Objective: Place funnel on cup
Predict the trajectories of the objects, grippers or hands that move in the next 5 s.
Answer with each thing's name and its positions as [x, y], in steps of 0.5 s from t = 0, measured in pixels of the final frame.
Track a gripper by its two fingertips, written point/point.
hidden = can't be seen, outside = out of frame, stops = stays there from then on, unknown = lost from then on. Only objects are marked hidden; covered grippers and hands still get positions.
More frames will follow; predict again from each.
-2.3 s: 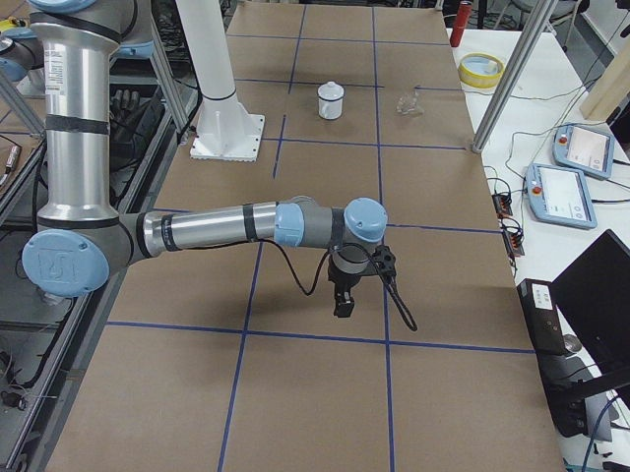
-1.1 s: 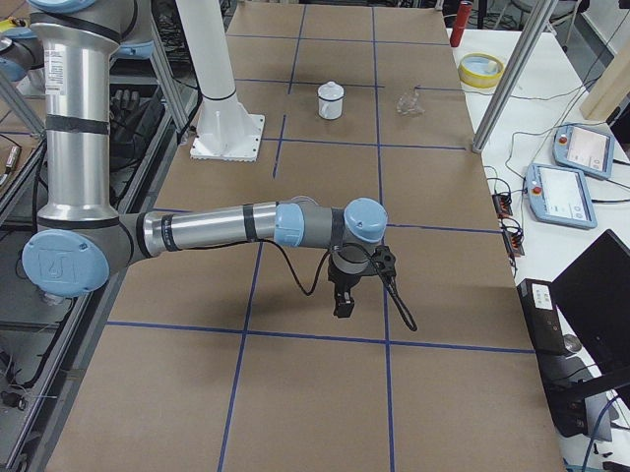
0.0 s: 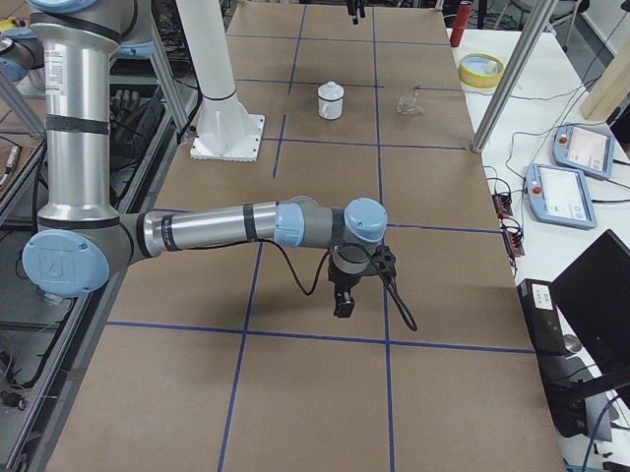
robot's left gripper: [361, 24]/[354, 30] [343, 60]/[340, 68] [328, 76]/[328, 87] [330, 80]/[332, 92] [331, 82]/[332, 93] [331, 82]/[332, 93] [331, 84]/[332, 93] [331, 85]/[332, 90] [333, 60]/[333, 64] [329, 64]/[329, 68] [327, 80]/[327, 84]

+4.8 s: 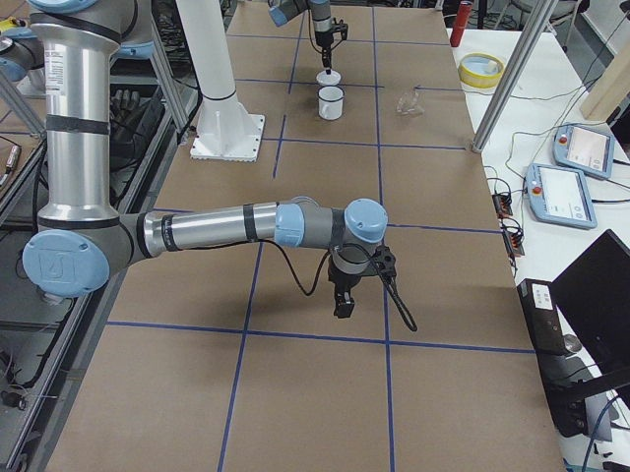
clear funnel: [409, 103] [409, 103] [409, 103] [409, 103] [409, 103] [409, 103] [409, 103] [409, 103] [410, 101] [413, 94] [389, 76]
robot's left gripper: [328, 75]/[328, 78] [327, 82]/[326, 86] [326, 83]/[325, 87] [327, 79]/[325, 88] [341, 68]/[344, 75] [371, 76]/[384, 76] [397, 97]/[413, 89] [406, 102]/[420, 94] [417, 97]/[419, 96] [421, 89]/[422, 89] [402, 75]/[403, 75]

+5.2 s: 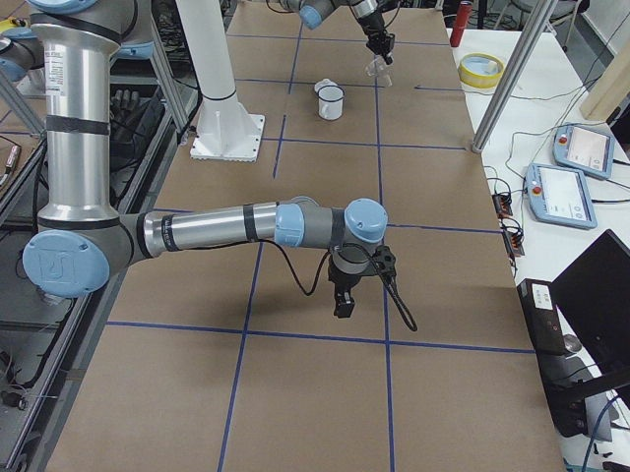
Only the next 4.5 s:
clear funnel: [378, 69] [359, 74] [341, 80] [333, 84] [332, 88] stops
robot's left gripper: [389, 68]/[389, 68] [353, 65]/[354, 66] [337, 85]/[337, 85] [334, 98]/[334, 99] [334, 100]/[334, 101] [333, 96]/[334, 102] [346, 64]/[342, 76] [365, 24]/[355, 33] outside/[350, 7] outside

